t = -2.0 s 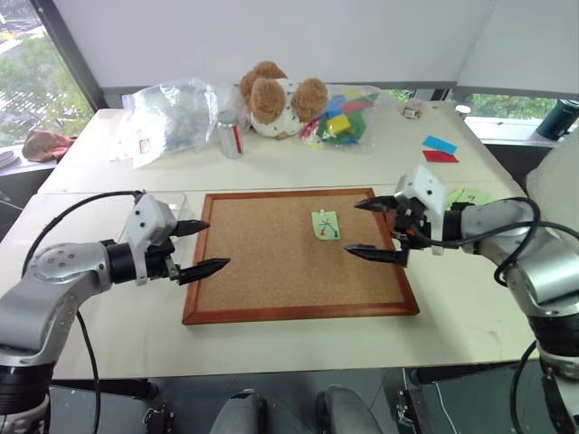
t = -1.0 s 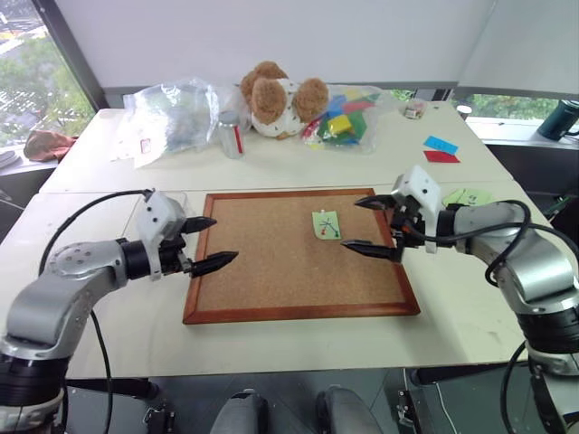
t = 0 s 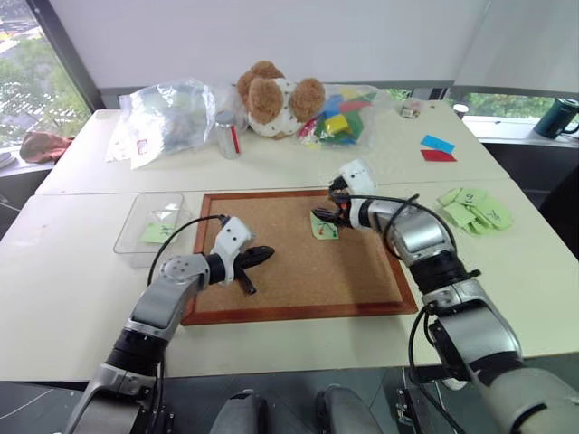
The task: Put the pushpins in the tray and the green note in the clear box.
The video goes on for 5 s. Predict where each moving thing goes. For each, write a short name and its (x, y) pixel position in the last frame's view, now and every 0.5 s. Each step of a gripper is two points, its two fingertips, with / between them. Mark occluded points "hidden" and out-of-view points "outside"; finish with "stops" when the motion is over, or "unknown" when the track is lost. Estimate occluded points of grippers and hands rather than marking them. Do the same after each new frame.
white pushpin: hidden (322, 209) (324, 194) (393, 171) (402, 217) hidden hidden (408, 212) (408, 212) hidden hidden
blue pushpin: (337, 234) (337, 234) (337, 234) (337, 234) (337, 234) (337, 234) (337, 234) (337, 234) (335, 224) (377, 215) (397, 215)
right gripper: (328, 194)/(311, 211) (325, 198)/(312, 211) (324, 191)/(322, 193) (393, 166)/(391, 169) (402, 212)/(399, 216) (404, 196)/(385, 203) (346, 217)/(332, 229) (338, 228)/(327, 239) (334, 221)/(332, 223) (376, 212)/(374, 214) (396, 211)/(394, 214)

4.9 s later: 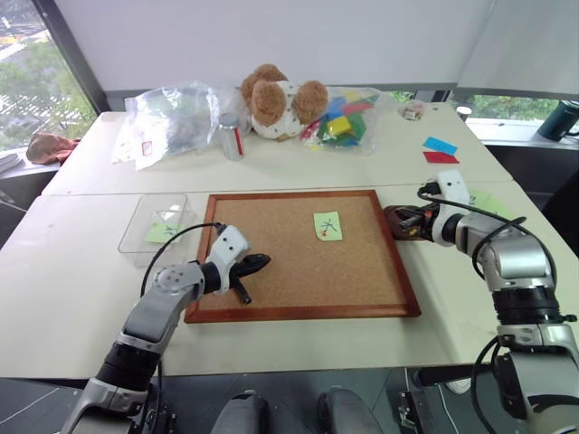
red pushpin: (323, 232) (323, 232) (323, 232) (323, 232) (323, 232) (323, 232) (329, 219) (329, 211) (311, 214) (304, 214) (304, 211)
green paper note: (327, 226) (327, 226) (327, 226) (327, 226) (327, 226) (326, 226) (332, 213) (330, 205) (309, 206) (303, 207) (302, 204)
left gripper: (270, 257)/(271, 259) (270, 257)/(271, 259) (270, 257)/(271, 259) (270, 257)/(271, 259) (270, 257)/(271, 259) (268, 257)/(270, 259) (269, 258)/(270, 260) (264, 226)/(284, 235) (285, 194)/(297, 188) (296, 209)/(317, 180) (306, 202)/(316, 189)
right gripper: (396, 210)/(394, 212) (396, 215)/(392, 219) (397, 211)/(382, 221) (392, 196)/(366, 212) (345, 212)/(321, 232) (322, 225)/(316, 231) (327, 215)/(325, 217) (326, 207)/(325, 210) (308, 210)/(307, 213) (301, 210)/(300, 213) (301, 208)/(300, 211)

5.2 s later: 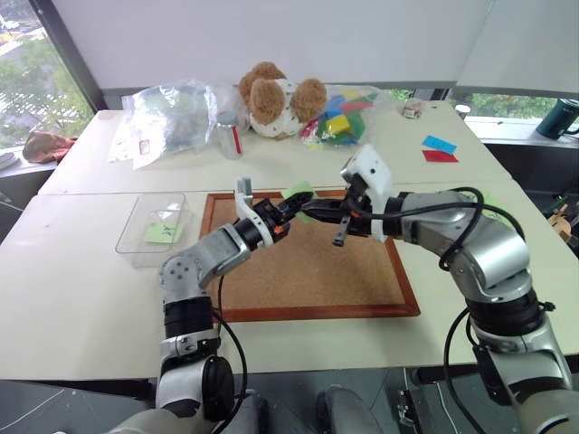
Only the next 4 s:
red pushpin: (304, 210) (327, 187) (401, 200) (401, 215) hidden hidden hidden hidden hidden
green paper note: (301, 203) (299, 202) (289, 199) (288, 201) (281, 195) (210, 184) (136, 194) (158, 231) (159, 241)
left gripper: (310, 196)/(314, 193) (304, 195)/(307, 192) (294, 191)/(297, 188) (293, 193)/(296, 191) (287, 188)/(290, 185) (214, 179)/(217, 176) (134, 189)/(144, 185) (146, 200)/(182, 197) (182, 165)/(216, 178)
right gripper: (301, 207)/(300, 210) (325, 184)/(323, 186) (399, 196)/(397, 199) (402, 208)/(394, 213) (401, 190)/(375, 209) (353, 187)/(337, 219) (317, 197)/(310, 240) (319, 197)/(311, 239) (329, 195)/(321, 237)

